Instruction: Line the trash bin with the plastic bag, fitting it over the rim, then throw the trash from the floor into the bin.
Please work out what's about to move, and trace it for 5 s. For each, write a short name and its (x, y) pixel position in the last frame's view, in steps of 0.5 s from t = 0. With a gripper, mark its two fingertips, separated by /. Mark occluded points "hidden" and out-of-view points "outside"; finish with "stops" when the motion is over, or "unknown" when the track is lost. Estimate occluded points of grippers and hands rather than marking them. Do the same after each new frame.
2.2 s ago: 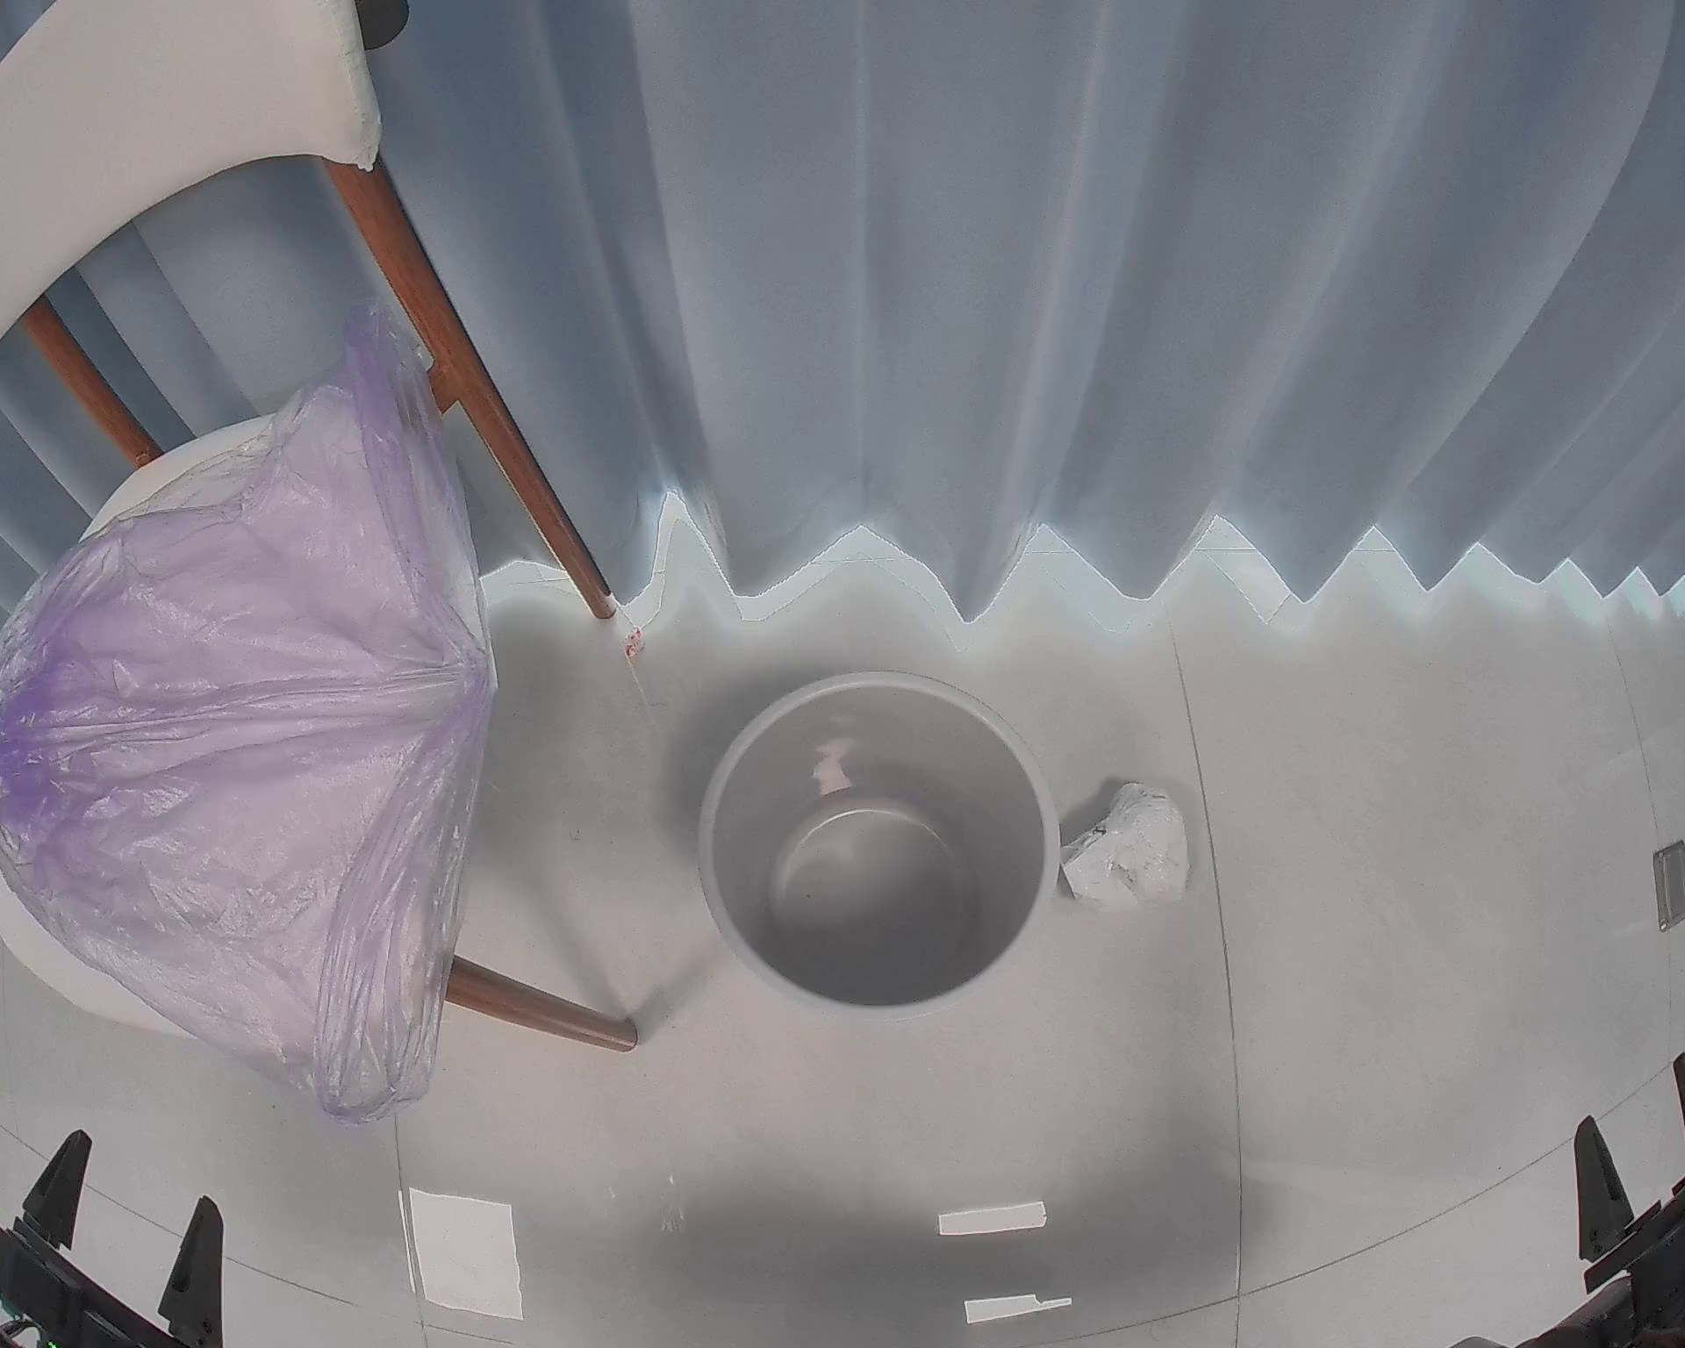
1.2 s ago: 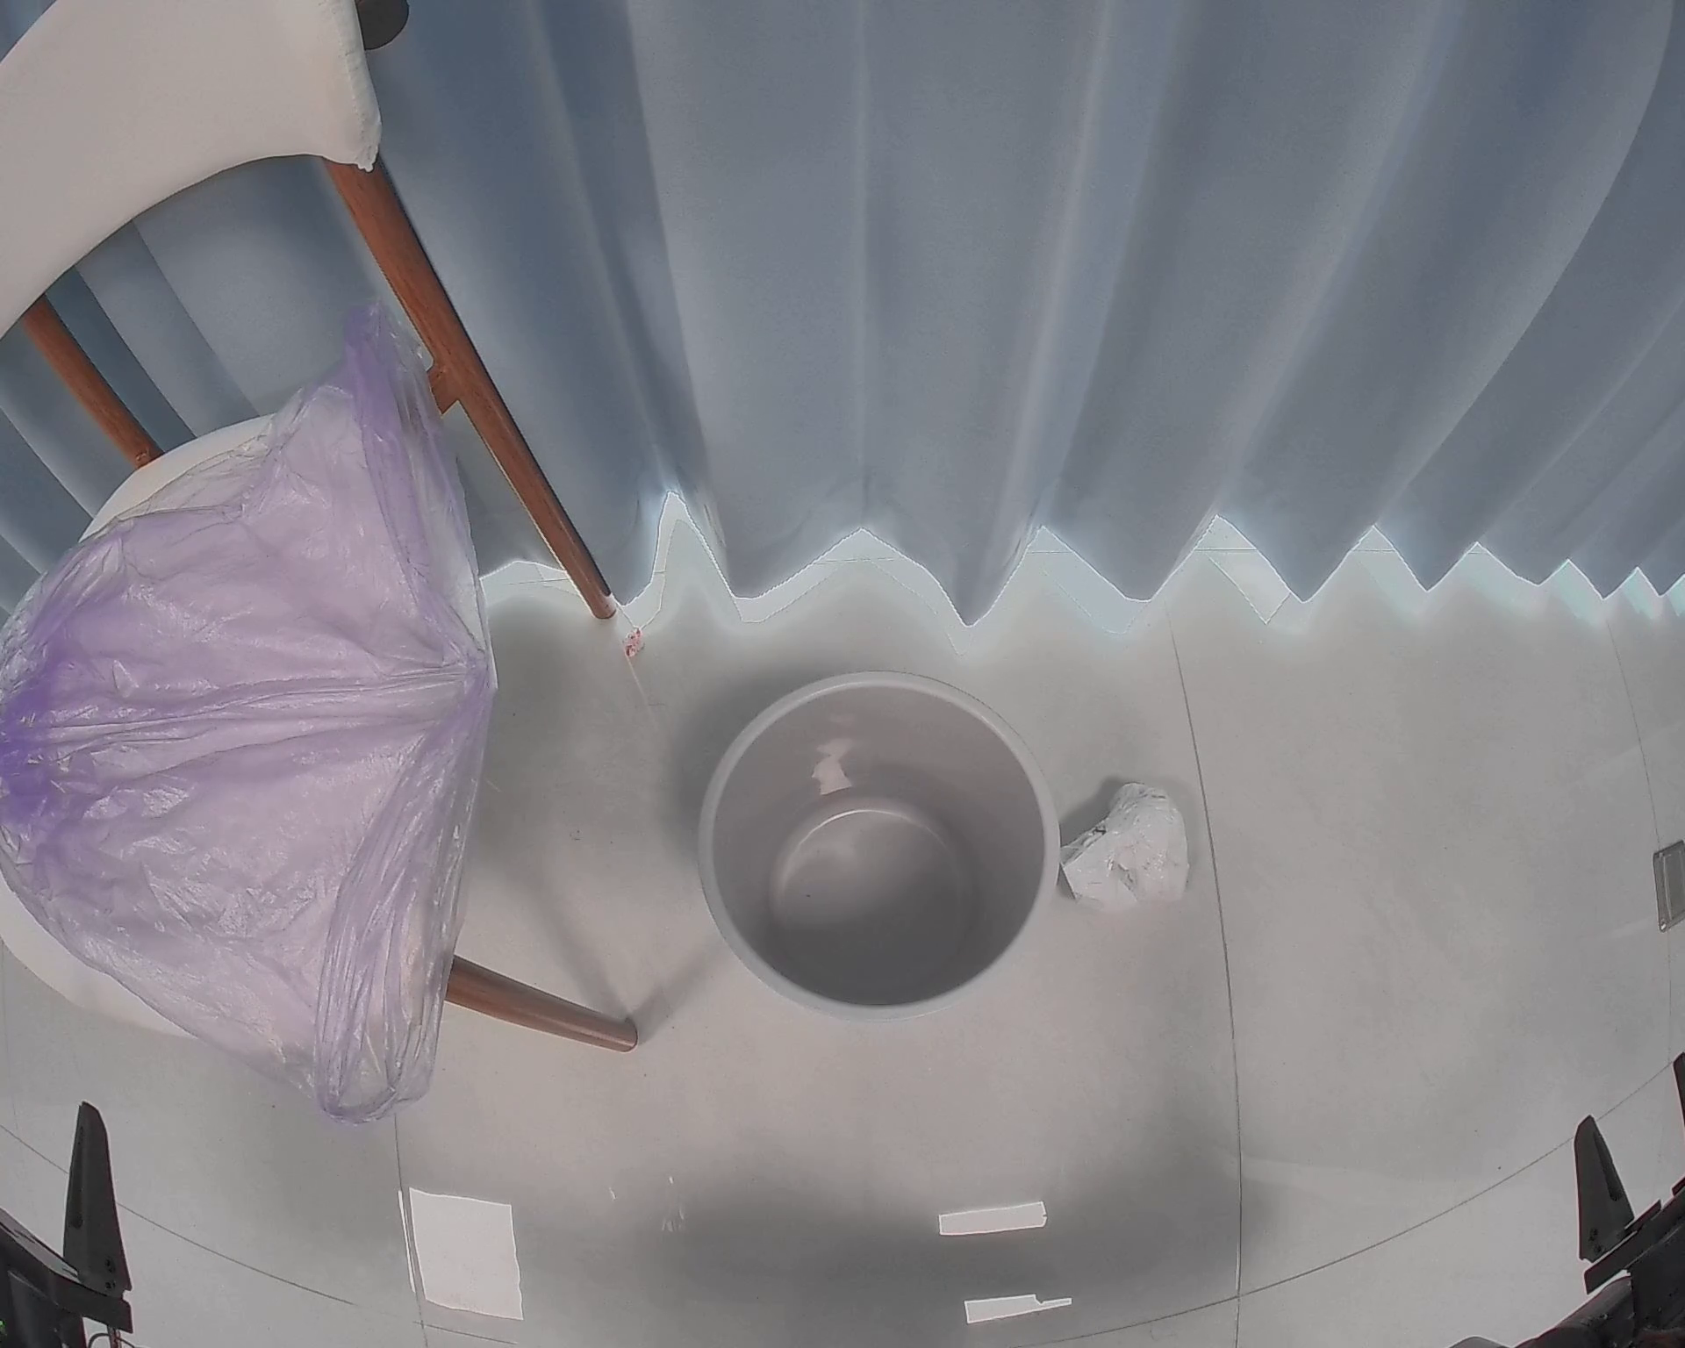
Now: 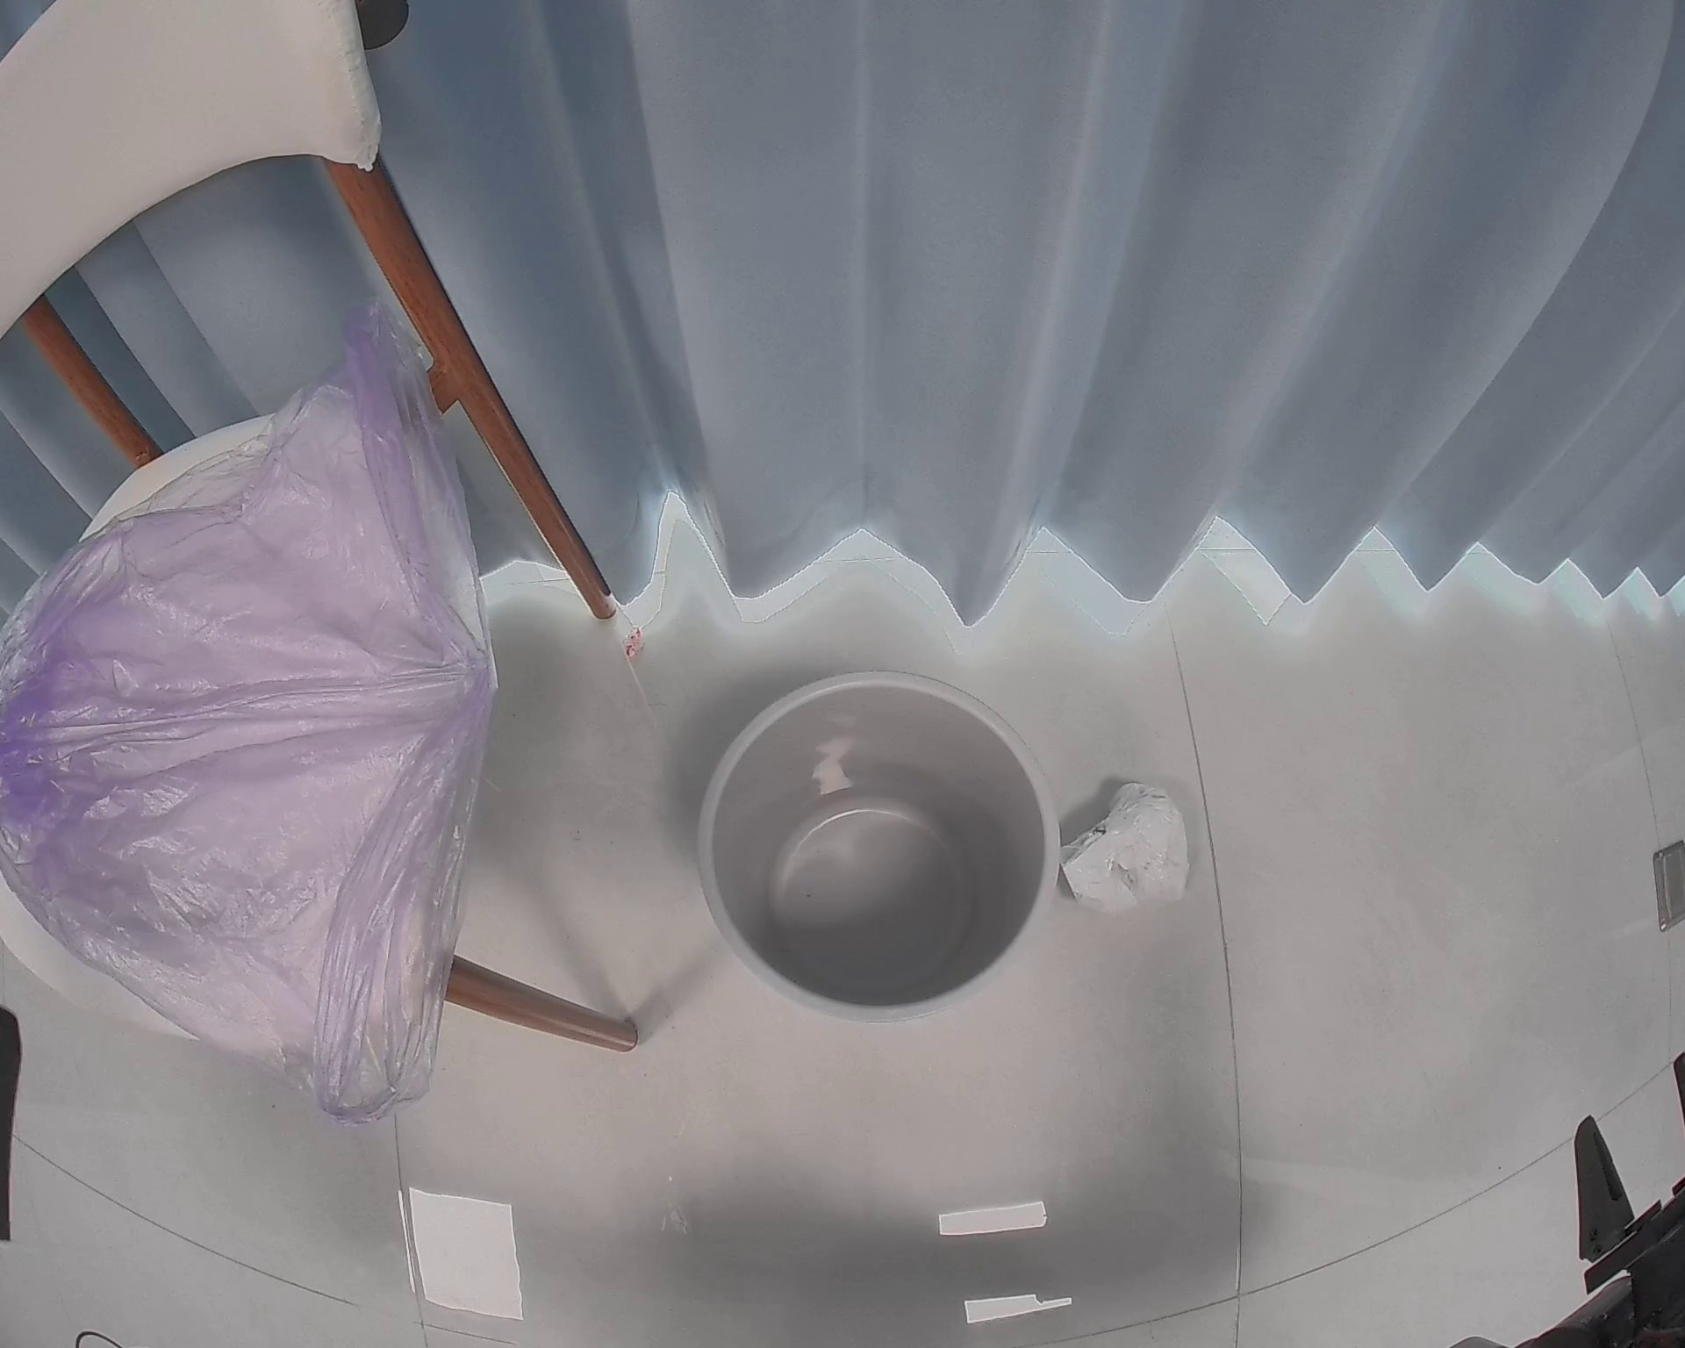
robot's left gripper: outside (33, 736)/(160, 1024) (283, 852)/(410, 1151) (231, 695)/(419, 921) (191, 727)/(418, 875) (265, 785)/(471, 924) (310, 767)/(489, 885) (360, 774)/(526, 879) (391, 680)/(545, 796) (386, 653)/(534, 759) (480, 679)/(487, 684)

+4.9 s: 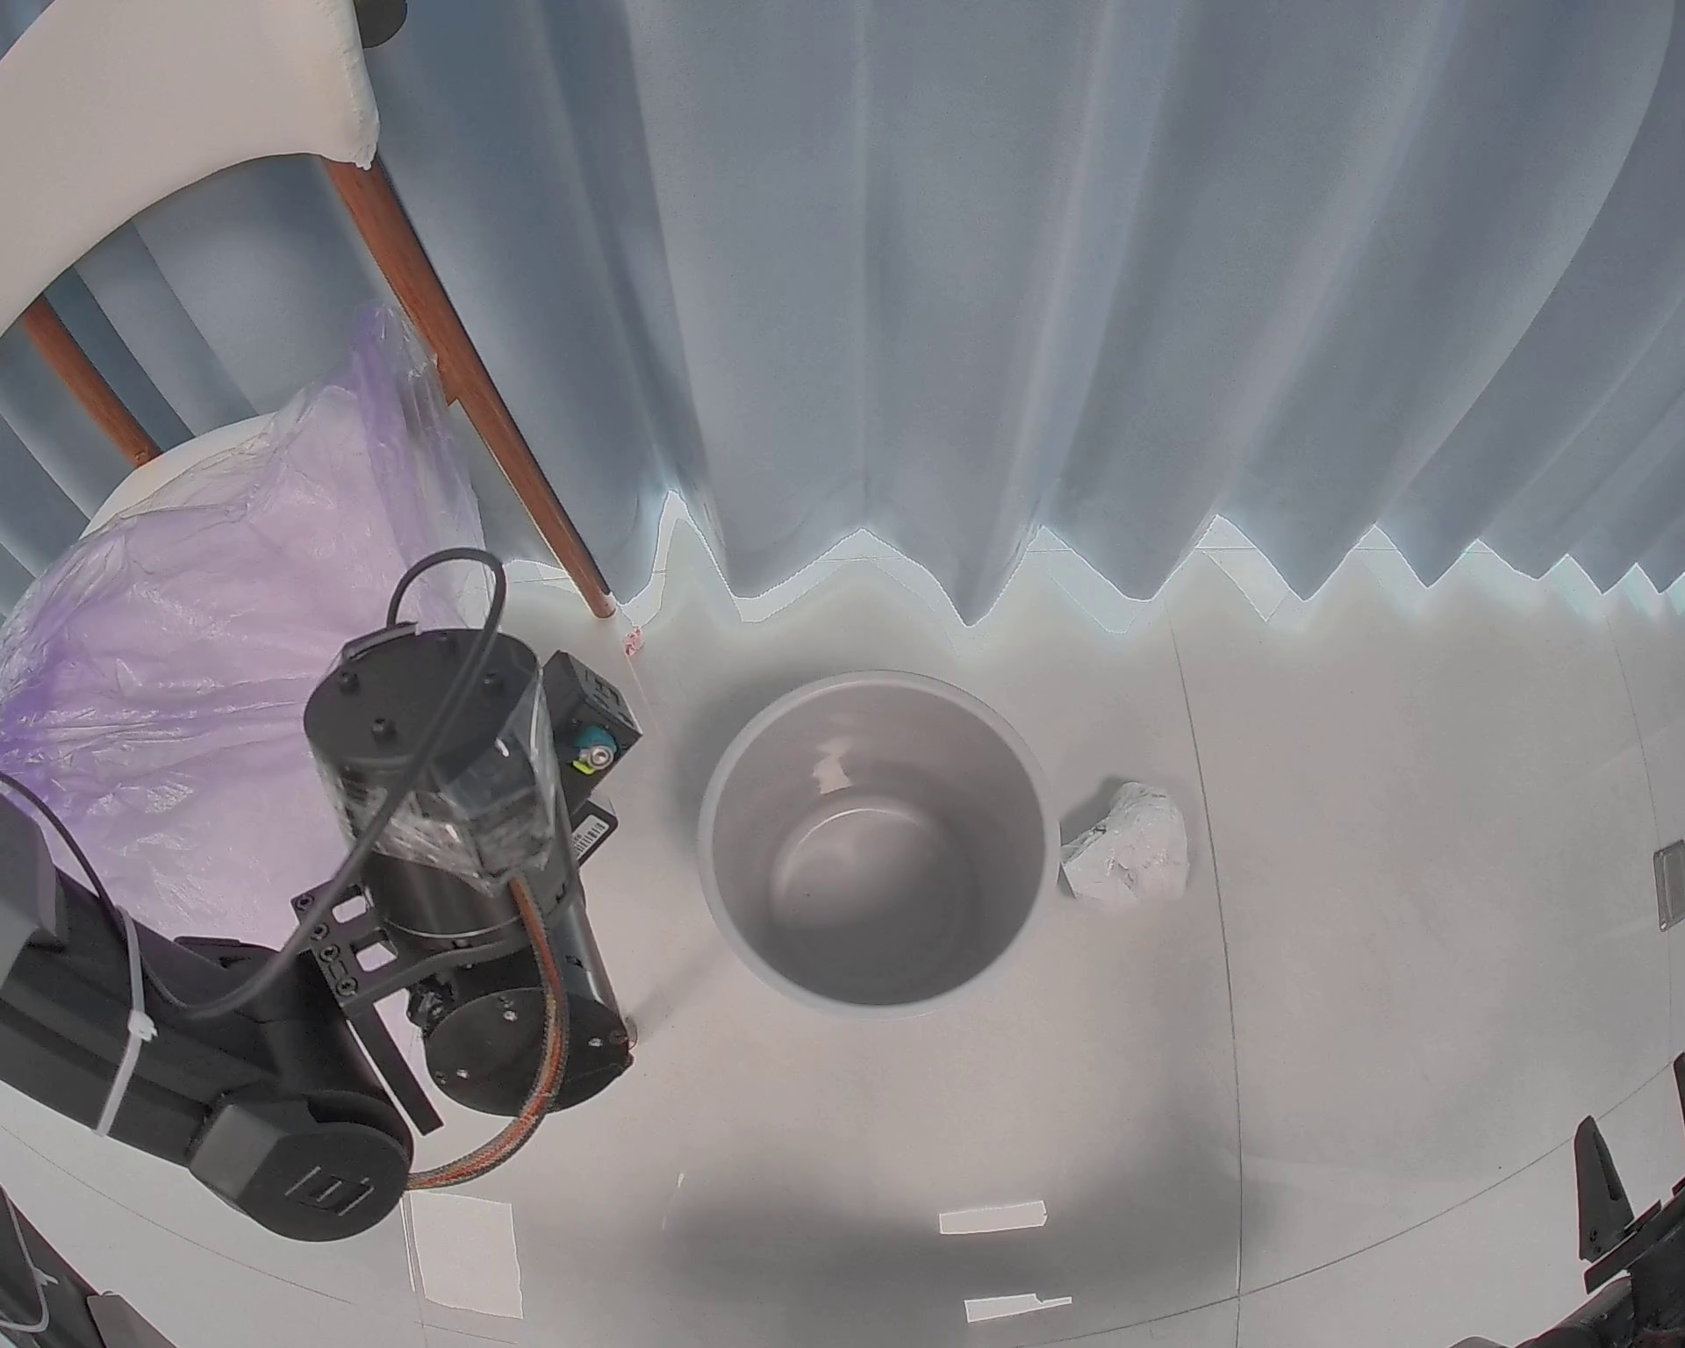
purple plastic bag: (269, 727) (298, 692) (306, 722) (319, 759) (343, 772) (341, 787) (339, 774) (348, 740) (385, 737) (473, 774) (603, 818)
robot's left gripper: (455, 687)/(463, 693) (514, 613)/(522, 619) (495, 635)/(503, 642) (550, 851)/(558, 859) (585, 800)/(593, 807) (481, 804)/(487, 810) (567, 875)/(573, 886) (510, 662)/(515, 666) (588, 683)/(593, 685) (747, 740)/(753, 745) (942, 753)/(948, 761)

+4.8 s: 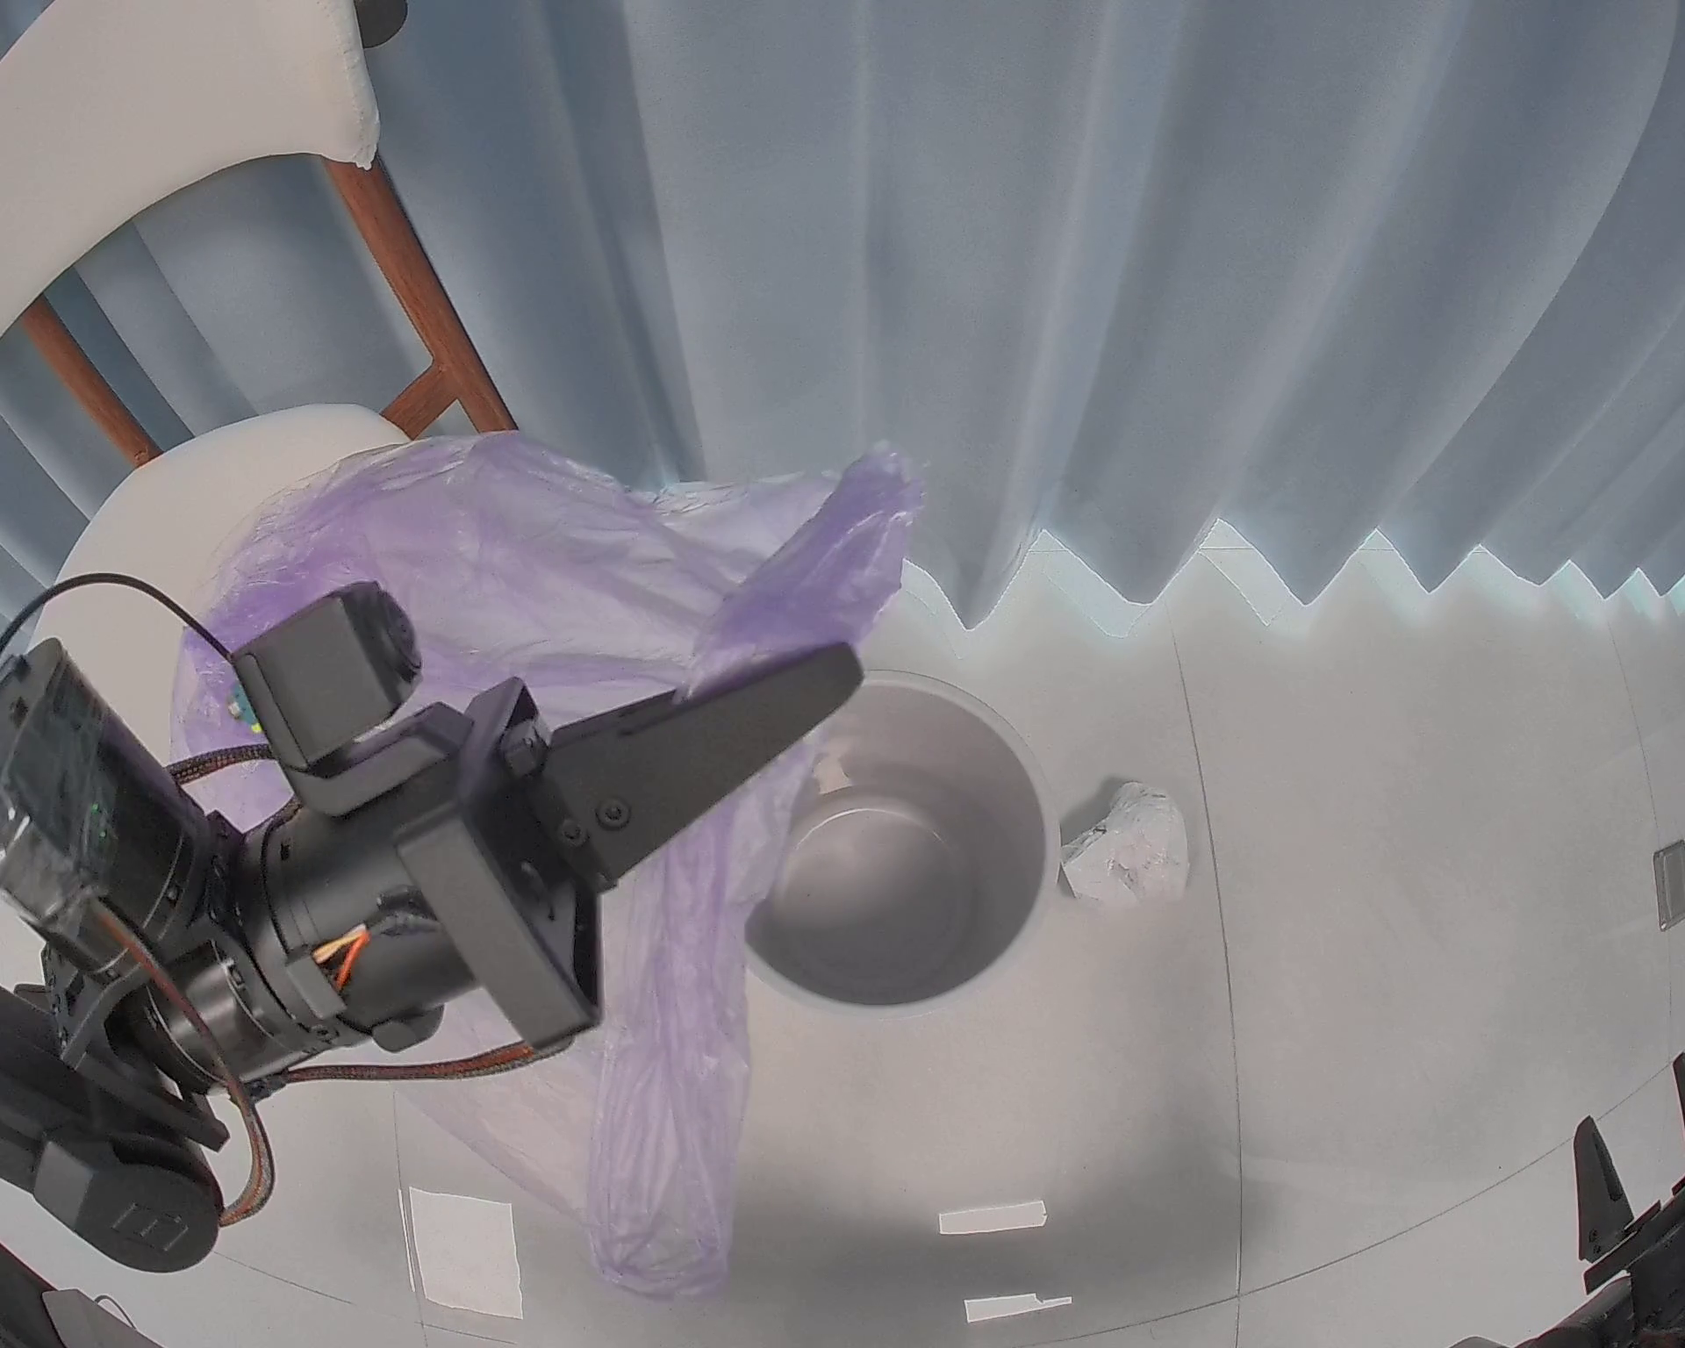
purple plastic bag: (532, 790) (711, 861) (743, 876) (842, 947) (958, 1018) (978, 988) (904, 891) (862, 862) (830, 830) (800, 798) (817, 816)
robot's left gripper: (838, 664)/(843, 668) (1016, 983)/(1020, 998) (973, 952)/(973, 975) (1075, 1220)/(1073, 1257) (1184, 1283)/(1185, 1309) (903, 821)/(906, 831) (822, 710)/(824, 717) (825, 706)/(828, 715) (823, 640)/(825, 647) (758, 603)/(759, 610) (792, 686)/(795, 695)

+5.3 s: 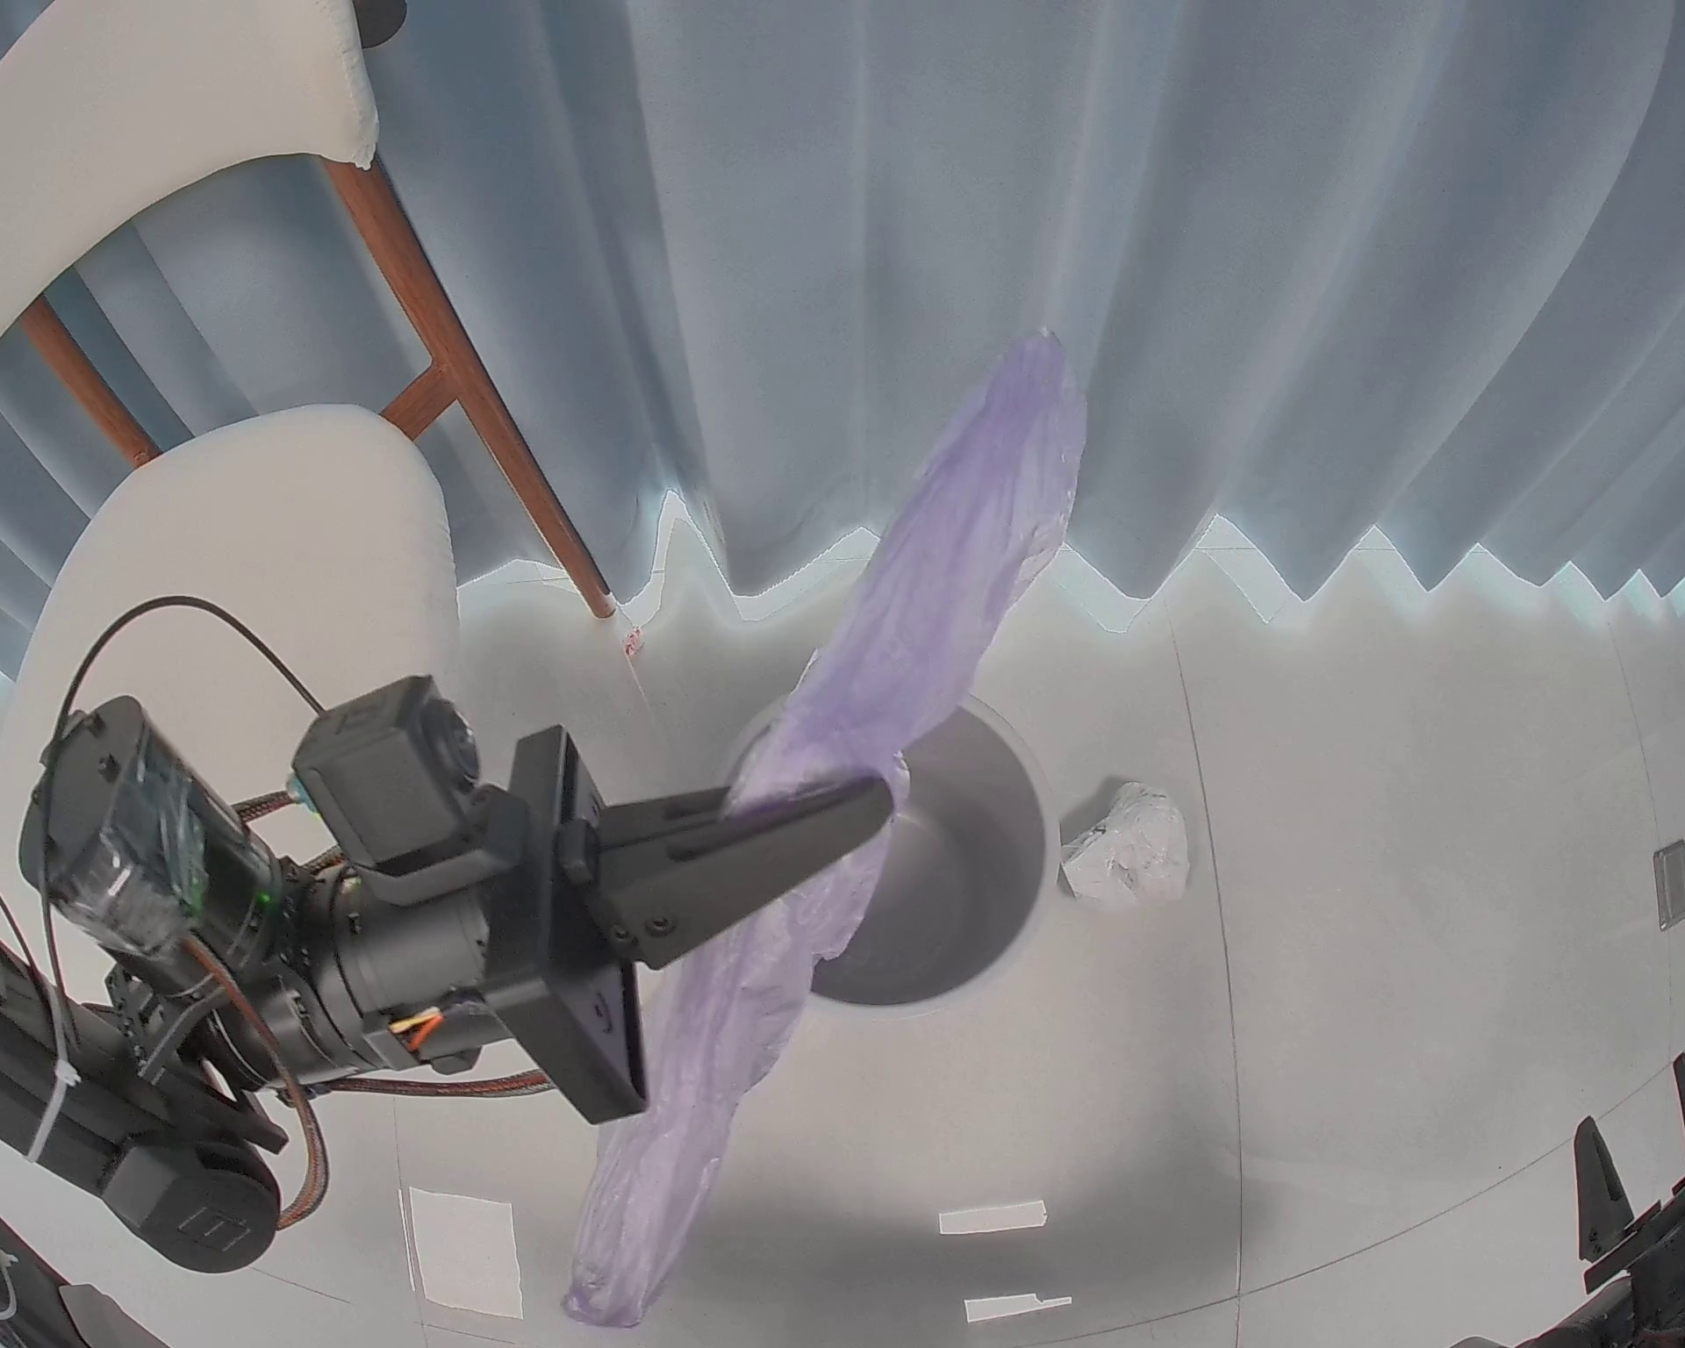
purple plastic bag: (827, 827) (871, 864) (890, 865) (895, 858) (897, 853) (898, 851) (895, 848) (895, 848) (870, 846) (867, 858) (897, 889)
robot's left gripper: (870, 788)/(875, 798) (893, 839)/(898, 848) (867, 842)/(872, 850) (850, 813)/(856, 819) (857, 823)/(864, 829) (841, 813)/(847, 820) (829, 815)/(836, 822) (822, 815)/(828, 821) (829, 791)/(836, 798) (833, 800)/(839, 807) (849, 847)/(856, 854)
robot's right gripper: (1587, 1126)/(1677, 1069) (1587, 1126)/(1677, 1069) (1588, 1126)/(1677, 1069) (1585, 1128)/(1677, 1068) (1649, 1070)/outside (1583, 1171)/(1636, 1078) (1550, 1181)/(1559, 1091) (1450, 1135)/(1466, 1103) (1394, 1077)/(1418, 1073) (1336, 1011)/(1374, 1037) (1266, 982)/(1329, 1008)

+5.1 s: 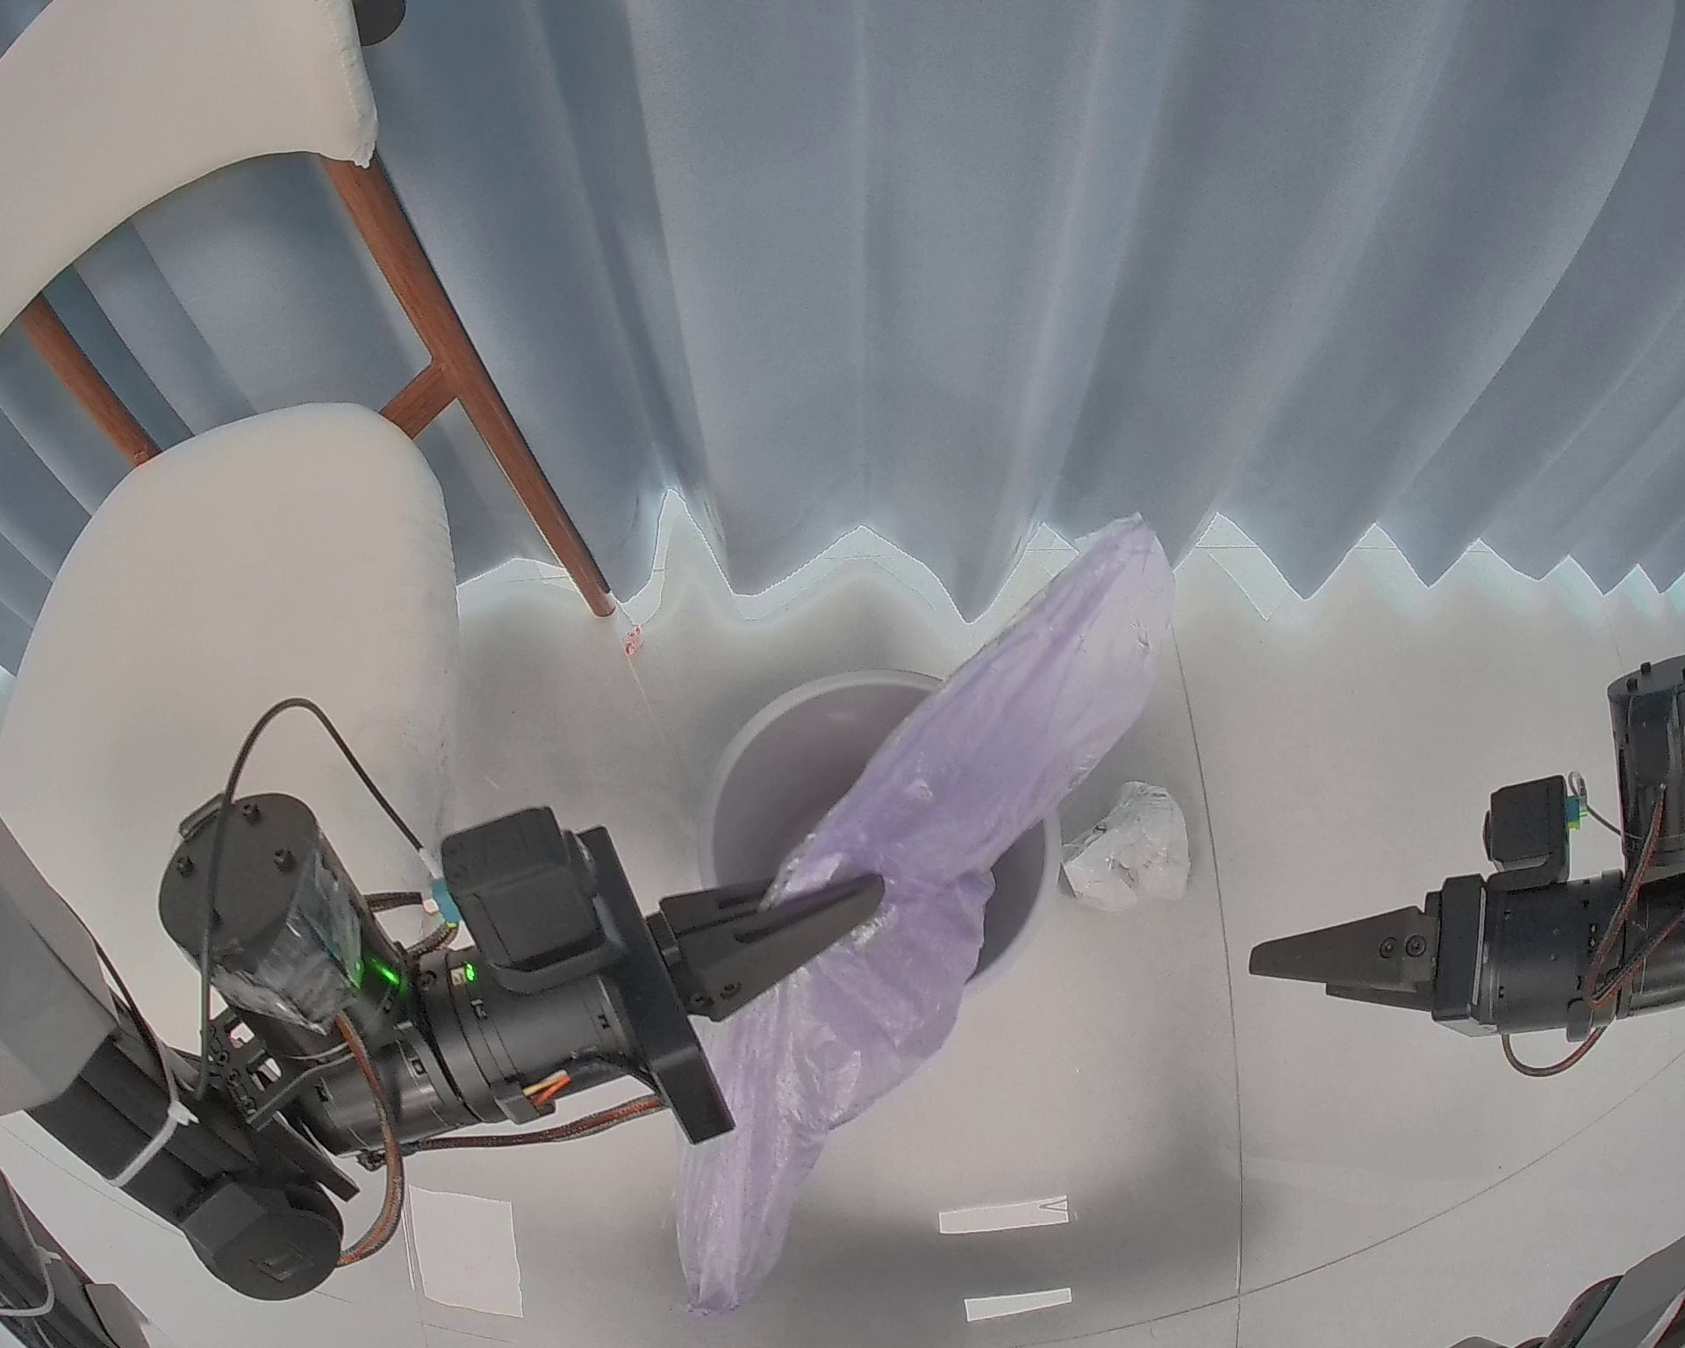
purple plastic bag: (903, 895) (908, 947) (913, 998) (914, 1008) (914, 1013) (914, 1014) (914, 1015) (911, 1011) (906, 1003) stops
robot's left gripper: (865, 878)/(871, 886) (901, 1009)/(907, 1018) (902, 1031)/(907, 1040) (904, 1032)/(910, 1040) (912, 1043)/(917, 1051) (913, 1050)/(918, 1059) (913, 1051)/(918, 1060) (911, 1038)/(916, 1047) (903, 1019)/(908, 1028) (909, 1030)/(915, 1040) (903, 1018)/(909, 1027)
robot's right gripper: (1262, 969)/(1336, 994) (1264, 995)/(1349, 1004) (1189, 911)/(1271, 977) (1246, 871)/(1328, 934) (1261, 898)/(1349, 944) (1244, 896)/(1332, 938) (1222, 918)/(1311, 954) (1207, 929)/(1298, 960) (1243, 850)/(1327, 881) (1231, 852)/(1315, 882) (1218, 833)/(1302, 858)

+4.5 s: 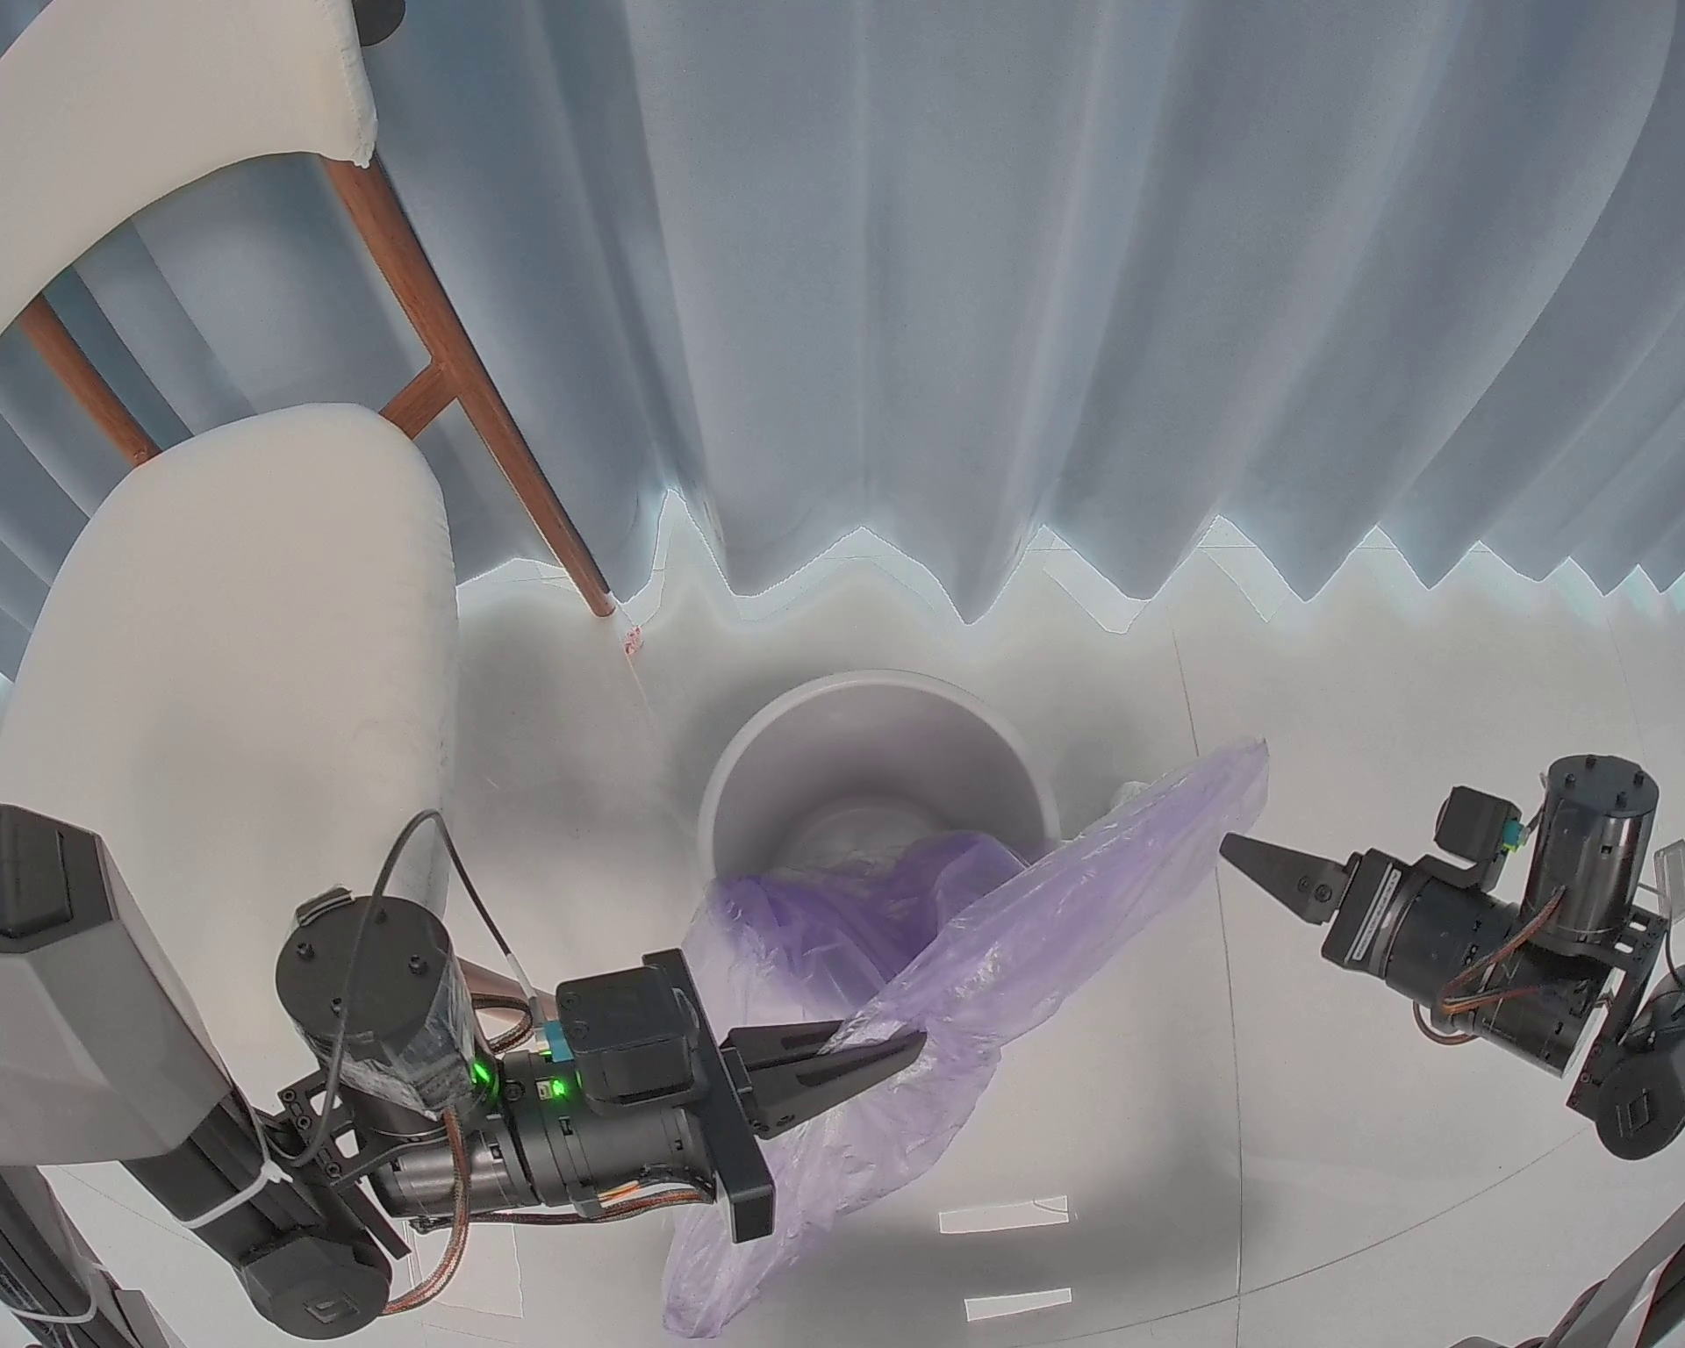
robot's left gripper: (909, 1030)/(915, 1040) (903, 1018)/(909, 1027) (914, 1030)/(919, 1039) (904, 1016)/(909, 1026) (893, 1002)/(898, 1011) (889, 1000)/(894, 1009) (895, 1007)/(900, 1016) (916, 1045)/(921, 1054) (928, 1090)/(933, 1100) (935, 1070)/(940, 1080) (938, 1133)/(942, 1144)
robot's right gripper: (1231, 852)/(1315, 882) (1218, 833)/(1302, 858) (1233, 803)/(1315, 834) (1184, 892)/(1274, 903) (1125, 1051)/(1229, 1028) (1134, 1019)/(1233, 992) (1198, 868)/(1289, 870) (1248, 756)/(1330, 778) (1221, 822)/(1308, 832) (1178, 947)/(1271, 933) (1233, 832)/(1314, 830)

